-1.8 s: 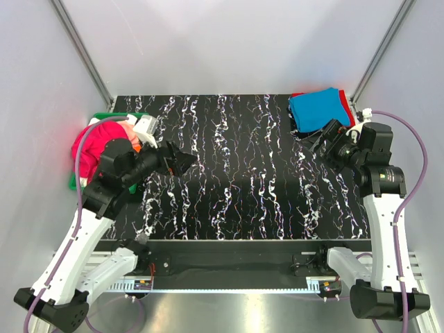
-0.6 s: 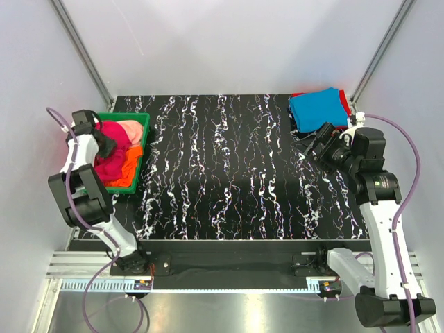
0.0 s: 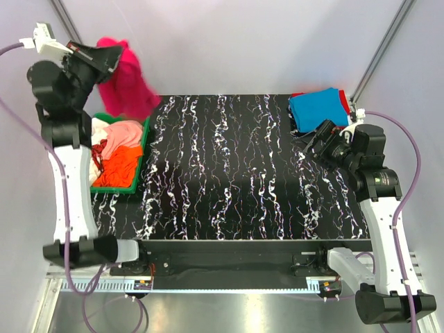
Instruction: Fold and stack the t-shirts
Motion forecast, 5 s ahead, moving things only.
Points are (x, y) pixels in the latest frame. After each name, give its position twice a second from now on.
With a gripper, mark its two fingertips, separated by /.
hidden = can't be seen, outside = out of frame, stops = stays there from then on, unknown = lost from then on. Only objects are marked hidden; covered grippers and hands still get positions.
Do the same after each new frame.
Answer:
crimson t-shirt: (126, 82) (225, 158) (248, 177) (249, 178) (238, 174) (235, 173) (226, 169) (219, 165) stops
robot's left gripper: (120, 47)/(120, 47) (190, 149)/(195, 146) (199, 184)/(209, 182) (215, 197)/(225, 197) (182, 177)/(191, 174) (227, 170)/(229, 171) (213, 192)/(213, 192) (197, 167)/(201, 167) (209, 198)/(215, 199) (202, 220)/(209, 222) (199, 227)/(207, 229)
robot's right gripper: (293, 142)/(309, 154) (292, 146)/(307, 158) (295, 174)/(306, 186) (297, 156)/(303, 162) (295, 155)/(303, 161) (293, 153)/(300, 158) (297, 152)/(305, 157) (295, 151)/(300, 155) (293, 150)/(297, 153) (299, 154)/(299, 154) (305, 155)/(305, 155)

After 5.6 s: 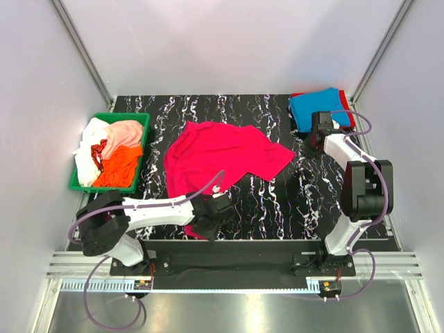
crimson t-shirt: (219, 165) (219, 165) (219, 163) (219, 161) (229, 152) (254, 170) (264, 170) (269, 107) (264, 110) (245, 147) (241, 168)
robot's left gripper: (203, 235)/(211, 239) (206, 237)/(206, 237) (206, 229)/(206, 229) (204, 224)/(204, 224) (174, 140)/(174, 140) (134, 139)/(134, 139) (159, 113)/(159, 113) (146, 47)/(146, 47) (161, 127)/(161, 127) (161, 180)/(161, 180) (160, 192)/(160, 192)
robot's right gripper: (303, 155)/(303, 155) (300, 154)/(302, 155) (287, 153)/(294, 158) (292, 153)/(292, 153) (327, 105)/(327, 105) (394, 112)/(394, 112) (341, 71)/(341, 71) (384, 13)/(384, 13) (353, 100)/(353, 100) (320, 181)/(320, 181) (319, 193)/(319, 193)

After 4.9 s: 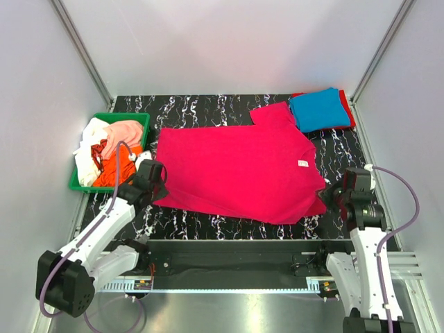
robot's left gripper: (162, 191)/(162, 191) (155, 195)/(155, 195) (153, 188)/(153, 188) (150, 189)/(150, 189) (154, 186)/(154, 186) (152, 184)/(153, 184) (151, 173)/(162, 170) (178, 181)/(189, 179) stops
robot's right gripper: (317, 193)/(317, 193) (326, 186)/(326, 186) (324, 167)/(324, 167) (320, 163)/(320, 163) (319, 158)/(319, 158) (315, 156)/(315, 156) (297, 150)/(305, 156) (279, 174)/(284, 180) (280, 175)/(284, 180) (281, 177)/(284, 182) (281, 176)/(281, 176)

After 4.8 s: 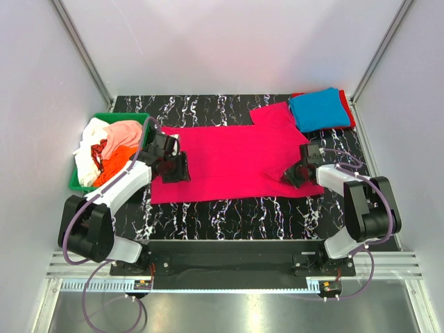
robot's left gripper: (178, 180)/(189, 179) (178, 181)/(189, 179) (179, 182)/(189, 180) (187, 182)/(197, 180) (243, 155)/(251, 156) (249, 163)/(257, 164) (253, 161)/(260, 162) (258, 160)/(258, 160) (255, 158)/(255, 158) (255, 153)/(255, 153) (255, 152)/(255, 152)
robot's right gripper: (282, 179)/(282, 179) (273, 155)/(273, 155) (259, 162)/(259, 162) (261, 154)/(265, 155) (296, 143)/(298, 144) (293, 149)/(296, 149) (294, 150)/(295, 150) (293, 148)/(293, 148) (292, 141)/(292, 141) (292, 137)/(292, 137) (290, 131)/(290, 131)

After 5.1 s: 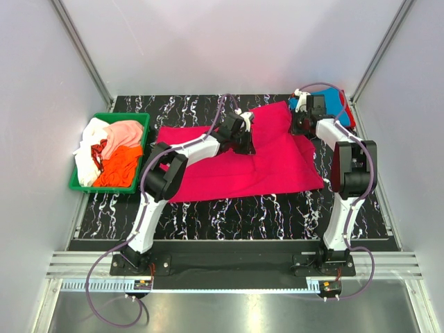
crimson t-shirt: (239, 158) (239, 158) (239, 158) (241, 160) (245, 163) (247, 164) (247, 164) (247, 164) (244, 164) (241, 163) (239, 162)
robot's left gripper: (255, 152)/(255, 152) (246, 153)/(252, 153) (227, 153)/(235, 153) (199, 165)/(208, 164) (175, 126)/(184, 124) (169, 125)/(176, 123) (174, 129)/(178, 128) (176, 129)/(176, 129) (172, 128)/(172, 128) stops
robot's right gripper: (289, 132)/(289, 132) (295, 139)/(300, 140) (300, 177)/(300, 177) (311, 191)/(311, 191) (312, 128)/(315, 130) (292, 116)/(296, 117) (283, 103)/(289, 105) (283, 115)/(290, 115) (283, 113)/(291, 113) (282, 112)/(289, 112) (276, 111)/(283, 110)

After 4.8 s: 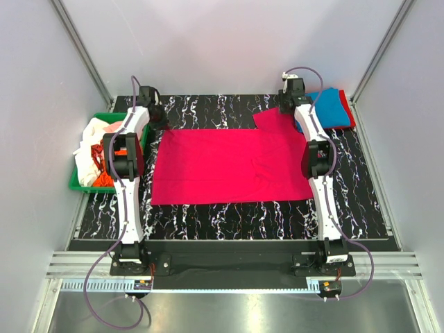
robot's right gripper: (281, 110)/(286, 110) (279, 111)/(279, 111) (280, 106)/(280, 106) (282, 104)/(287, 103) (282, 109)/(288, 106) (282, 110)/(282, 110) (272, 117)/(272, 117) (269, 115)/(278, 111) (275, 117)/(279, 115) (279, 115)/(279, 115) (292, 106)/(292, 106)

